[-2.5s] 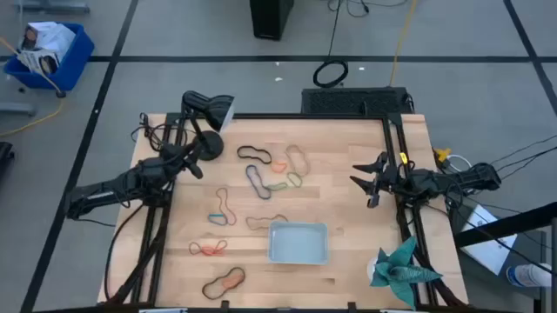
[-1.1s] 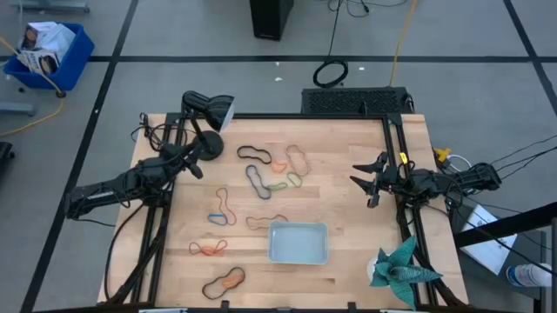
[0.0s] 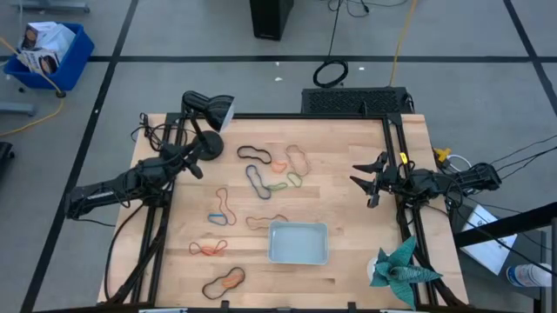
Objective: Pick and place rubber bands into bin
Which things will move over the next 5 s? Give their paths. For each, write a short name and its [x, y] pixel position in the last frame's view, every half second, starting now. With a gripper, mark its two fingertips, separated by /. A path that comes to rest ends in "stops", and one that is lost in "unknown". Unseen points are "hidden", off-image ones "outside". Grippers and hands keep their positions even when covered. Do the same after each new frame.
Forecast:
robot's left gripper: [199, 142]/[204, 146] [199, 142]/[204, 146] [199, 142]/[204, 146] [199, 142]/[204, 146] [200, 143]/[204, 146] [201, 144]/[206, 148] [213, 159]/[215, 164] [217, 165]/[218, 171] [235, 180]/[235, 187] [253, 202]/[252, 209] [251, 217]/[251, 223]

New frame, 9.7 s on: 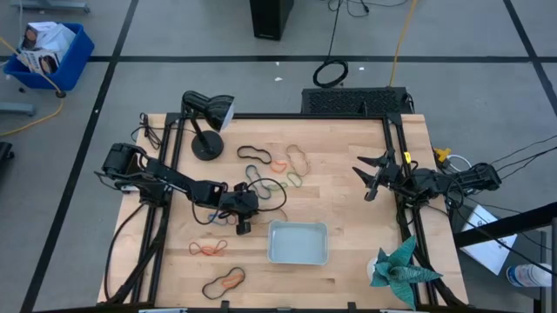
tan rubber band: [265, 217] [265, 217] [257, 211] [255, 212] [264, 215] [283, 223] [292, 231] [295, 233] stops
robot's left gripper: [257, 213]/[257, 215] [259, 215]/[259, 216] [260, 210]/[260, 210] [256, 216]/[256, 216] [272, 218]/[272, 219] [288, 226]/[287, 227] [289, 235]/[289, 236] [289, 240]/[289, 241] [290, 235]/[289, 237] [290, 235]/[289, 237] [292, 228]/[292, 230]

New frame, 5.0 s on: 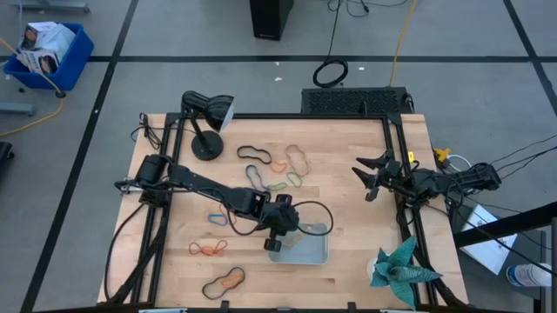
robot's left gripper: [292, 228]/[292, 230] [292, 224]/[290, 232] [275, 217]/[274, 226] [248, 241]/[244, 249] [247, 256]/[242, 264] [246, 263]/[242, 272] [241, 261]/[238, 269] stops

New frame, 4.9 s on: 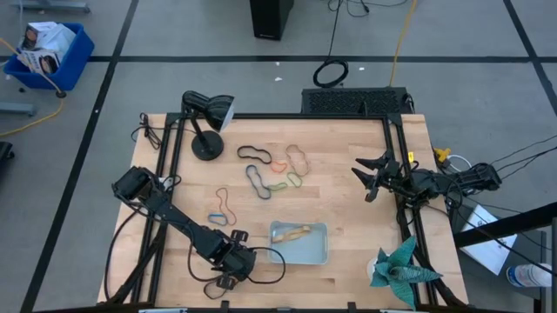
black rubber band: [224, 283] [225, 281] [236, 269] [246, 258] [263, 249] [292, 241] [292, 246] [295, 246] [299, 244] stops
robot's left gripper: [242, 261]/[239, 270] [243, 264]/[242, 266] [247, 262]/[247, 263] [255, 250]/[255, 251] [272, 241]/[271, 242] [297, 235]/[297, 236] [301, 234]/[301, 235] [302, 234]/[301, 237] [302, 234]/[301, 237] [292, 229]/[291, 232] [262, 240]/[261, 243]

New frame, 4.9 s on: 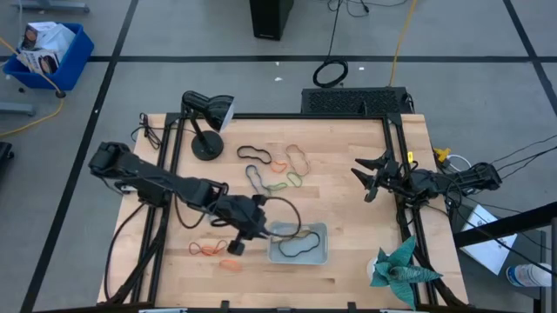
robot's left gripper: [267, 236]/[266, 240] [250, 255]/[248, 258] [257, 252]/[255, 255] [255, 244]/[249, 255] [245, 252]/[238, 263] [245, 260]/[238, 271] [243, 261]/[237, 272] [243, 261]/[238, 272] [239, 259]/[234, 271] [238, 259]/[233, 270] [236, 263]/[236, 265]

